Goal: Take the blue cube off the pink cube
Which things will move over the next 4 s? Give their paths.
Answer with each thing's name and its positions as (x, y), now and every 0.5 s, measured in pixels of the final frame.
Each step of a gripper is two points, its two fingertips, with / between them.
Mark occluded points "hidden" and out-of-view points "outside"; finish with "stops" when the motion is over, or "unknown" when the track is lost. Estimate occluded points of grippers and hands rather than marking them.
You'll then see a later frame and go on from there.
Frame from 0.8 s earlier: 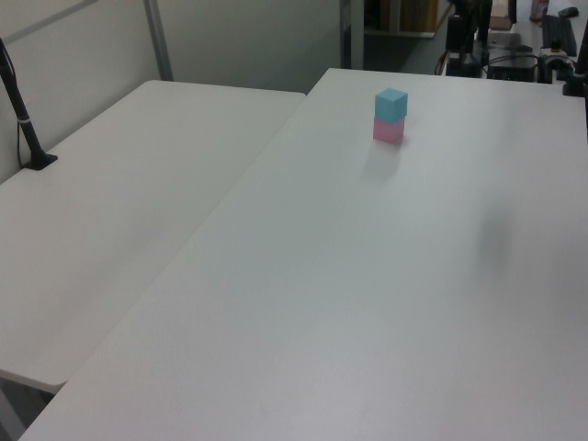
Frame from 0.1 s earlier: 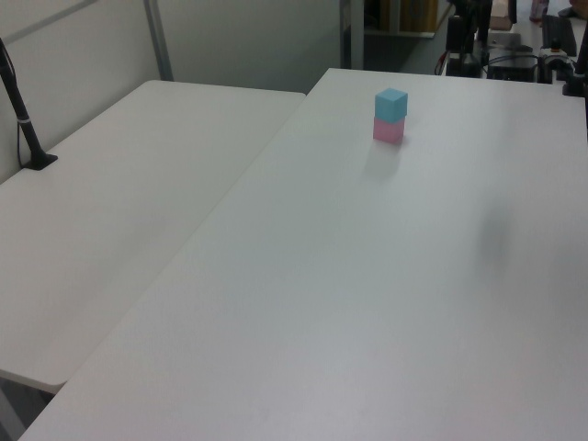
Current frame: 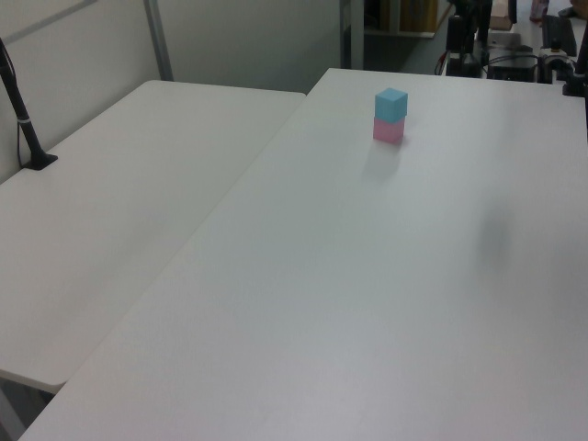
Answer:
blue cube: (391, 106) (391, 106) (391, 106) (391, 106) (391, 106) (385, 85) (432, 88) (474, 103) (487, 122)
gripper: (467, 53)/(456, 70) (430, 63)/(414, 78) (417, 78)/(398, 93) (404, 92)/(383, 106) (401, 100)/(383, 112) (392, 81)/(379, 90) (430, 87)/(421, 97) (487, 90)/(485, 101) (487, 123)/(487, 135)

